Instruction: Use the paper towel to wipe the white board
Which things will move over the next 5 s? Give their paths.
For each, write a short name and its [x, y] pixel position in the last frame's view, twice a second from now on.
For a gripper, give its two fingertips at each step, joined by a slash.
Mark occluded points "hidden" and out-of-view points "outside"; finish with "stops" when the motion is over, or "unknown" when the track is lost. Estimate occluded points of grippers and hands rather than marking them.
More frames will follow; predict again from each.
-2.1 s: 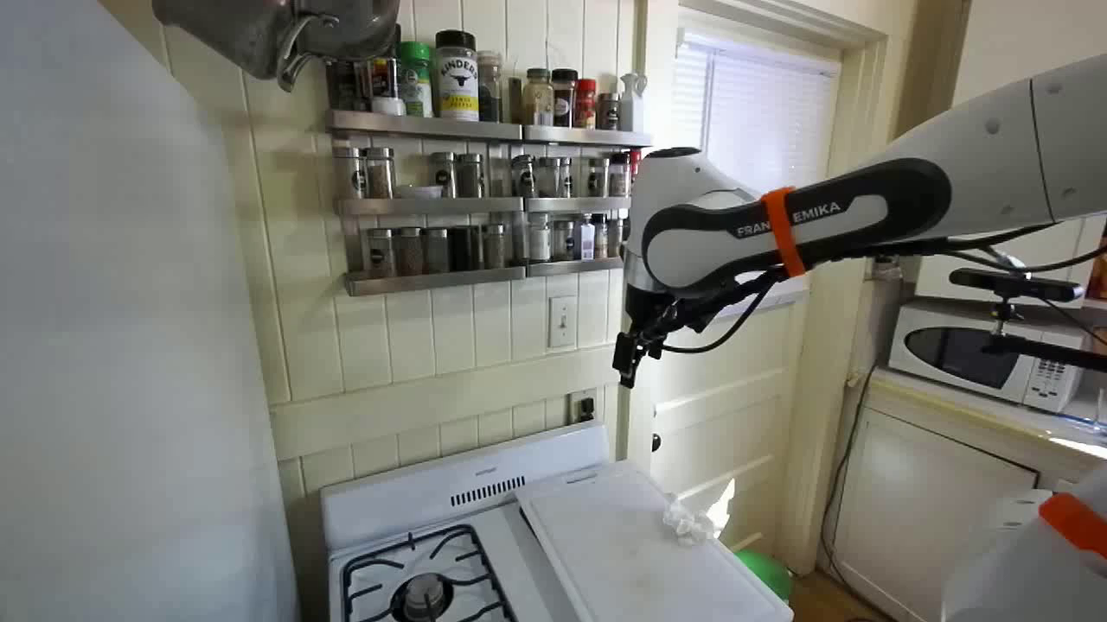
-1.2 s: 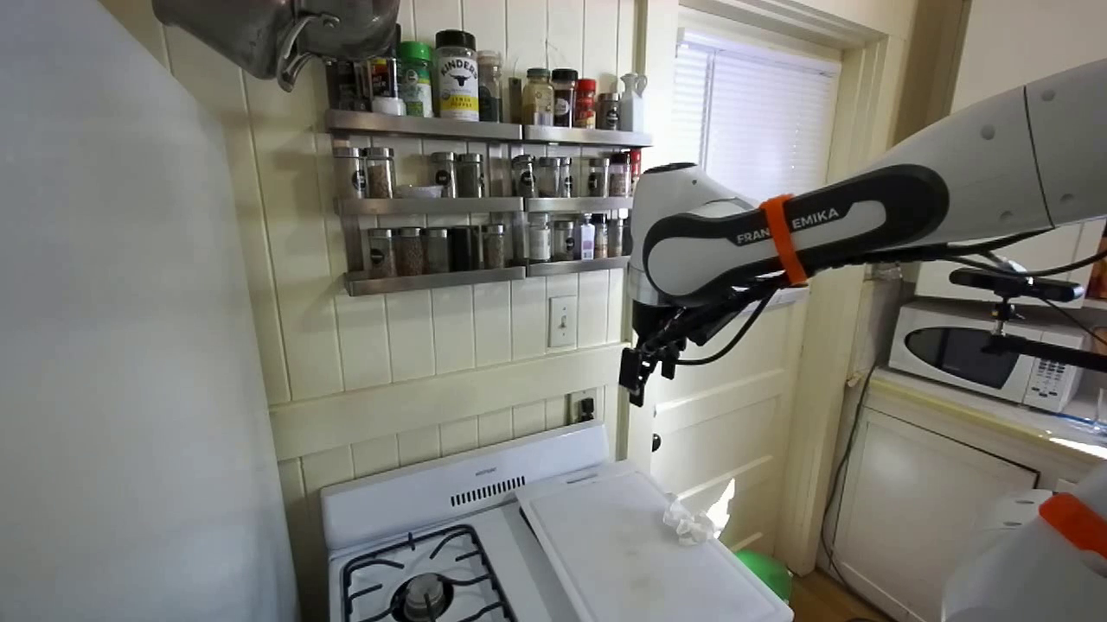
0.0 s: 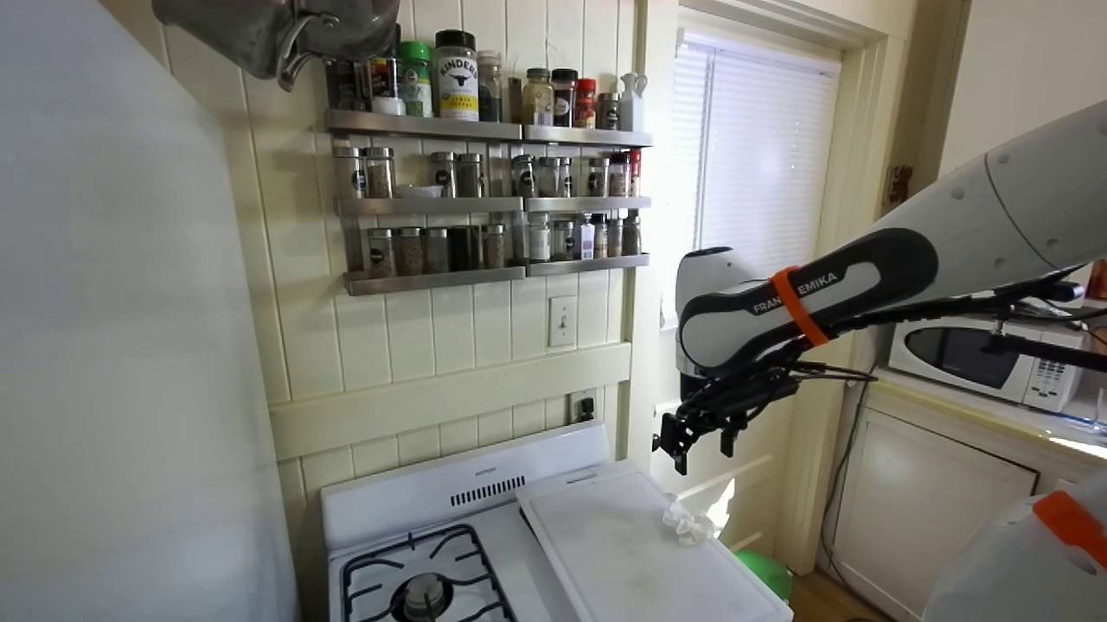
crumpled white paper towel: [688, 524] [688, 524] [688, 524] [688, 524] [688, 524] [686, 524] [684, 525] [673, 526] [650, 520] [632, 511] [623, 513]
gripper: [726, 454]/[684, 472] [736, 491]/[690, 507] [726, 508]/[679, 521] [713, 513]/[667, 523] [713, 512]/[667, 522] [712, 514]/[666, 524] [693, 526]/[666, 531] [673, 532]/[670, 533] [637, 523]/[635, 523] [618, 500]/[616, 500] [611, 509]/[608, 509]

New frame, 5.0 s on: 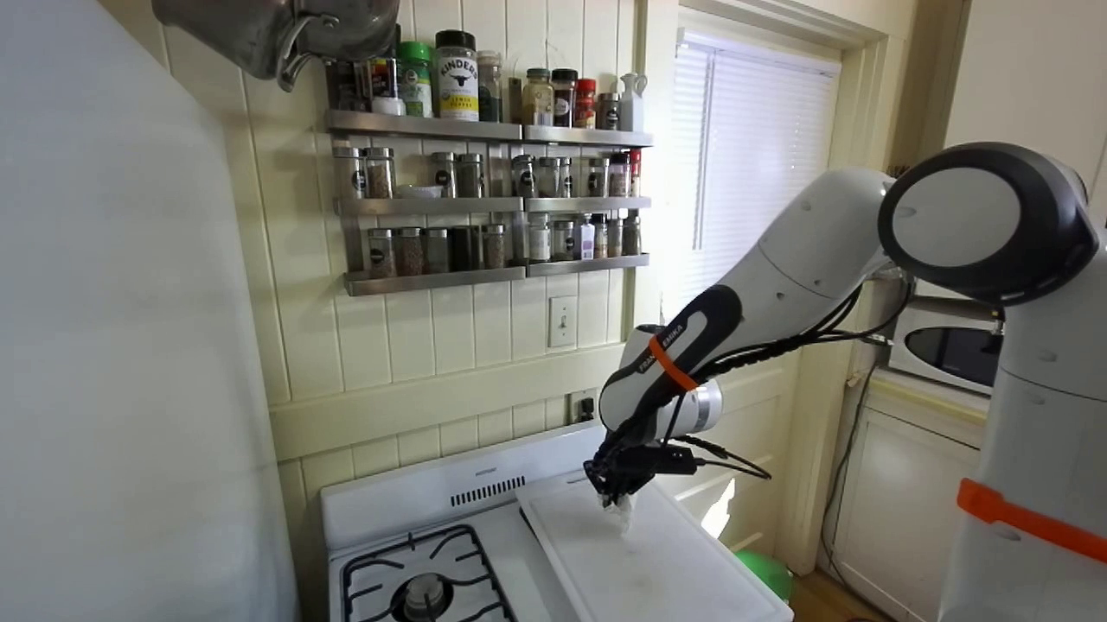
crumpled white paper towel: [623, 513] [624, 520] [617, 537] [647, 562] [644, 545] [637, 543] [630, 544] [639, 536] [628, 538] [618, 523] [629, 534]
gripper: [611, 509]/[608, 509] [612, 518]/[610, 518] [603, 542]/[601, 542] [631, 567]/[629, 567] [634, 548]/[632, 549] [611, 532]/[609, 532] [608, 542]/[606, 543] [620, 535]/[618, 536] [602, 540]/[599, 540] [602, 514]/[600, 514] [617, 529]/[614, 529]

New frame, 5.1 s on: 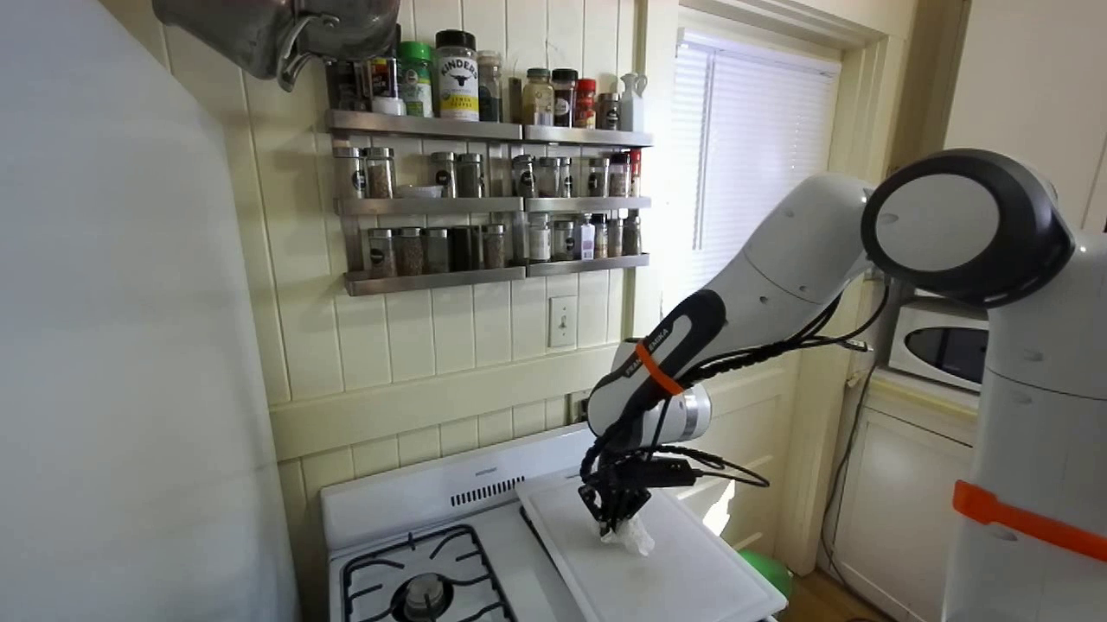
gripper: [609, 538]/[607, 538] [619, 526]/[617, 526] [622, 543]/[620, 543] [642, 532]/[640, 533] [623, 523]/[620, 524] [600, 537]/[597, 537] [635, 536]/[633, 536] [630, 523]/[628, 524] [600, 535]/[598, 536] [623, 548]/[621, 549] [631, 524]/[629, 525]

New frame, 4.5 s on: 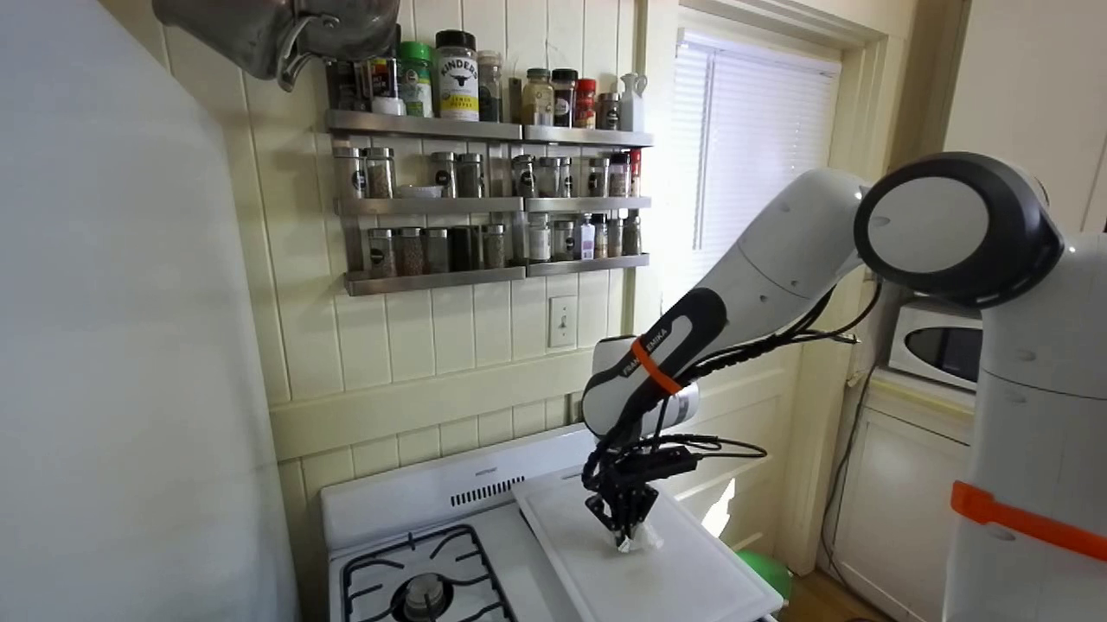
crumpled white paper towel: [638, 541] [642, 525] [623, 506] [602, 489] [583, 494] [589, 494] [596, 483] [603, 471] [594, 491] [584, 512] [588, 509]
gripper: [626, 547]/[624, 548] [629, 523]/[627, 524] [611, 506]/[609, 506] [591, 477]/[589, 477] [569, 481]/[567, 481] [579, 481]/[552, 481] [602, 474]/[558, 476] [596, 460]/[552, 461] [578, 479]/[534, 477] [623, 519]/[577, 525] [626, 500]/[581, 507]

